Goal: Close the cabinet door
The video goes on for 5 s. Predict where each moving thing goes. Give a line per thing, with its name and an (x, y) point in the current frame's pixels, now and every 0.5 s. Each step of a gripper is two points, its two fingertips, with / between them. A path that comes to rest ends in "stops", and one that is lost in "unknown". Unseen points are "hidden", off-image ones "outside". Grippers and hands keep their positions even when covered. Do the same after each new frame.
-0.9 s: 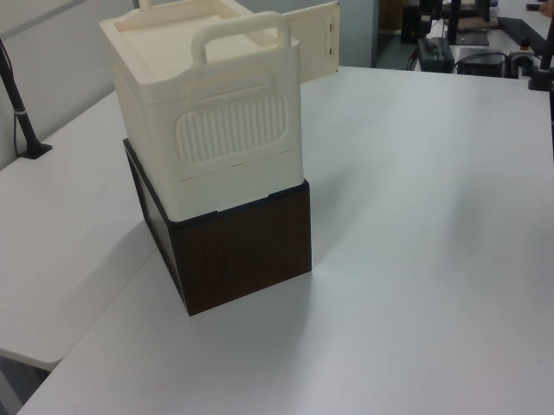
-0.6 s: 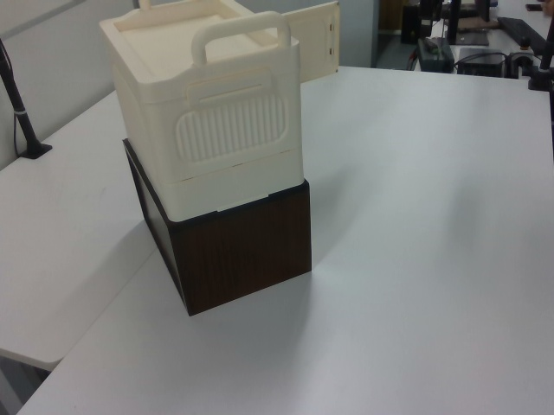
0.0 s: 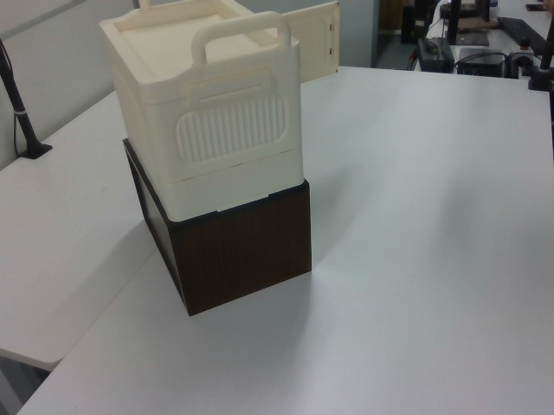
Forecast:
cream plastic cabinet door: (299, 48) (299, 48) (299, 48) (299, 48) (299, 49) (304, 53) (309, 58) (307, 70) (295, 78) (281, 82) hidden
gripper: (429, 23)/(420, 37) (384, 10)/(382, 11) outside (325, 24)/(325, 24) (309, 44)/(309, 44) (320, 50)/(320, 50) (333, 65)/(333, 65) (324, 80)/(323, 80) (294, 93)/(293, 93) (281, 103)/(281, 103) (271, 98)/(271, 98)

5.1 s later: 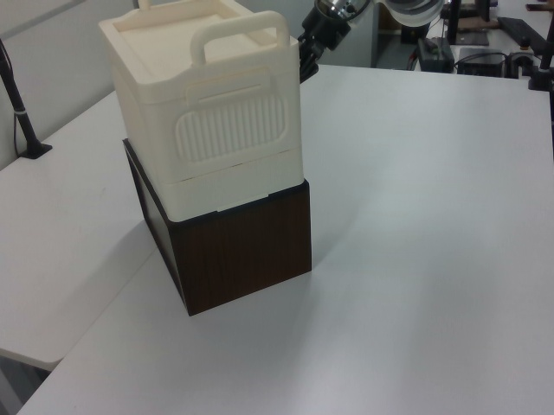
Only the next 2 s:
gripper: (272, 98)/(272, 98) (339, 80)/(339, 80) (423, 42)/(414, 49) (435, 23)/(421, 33) unknown

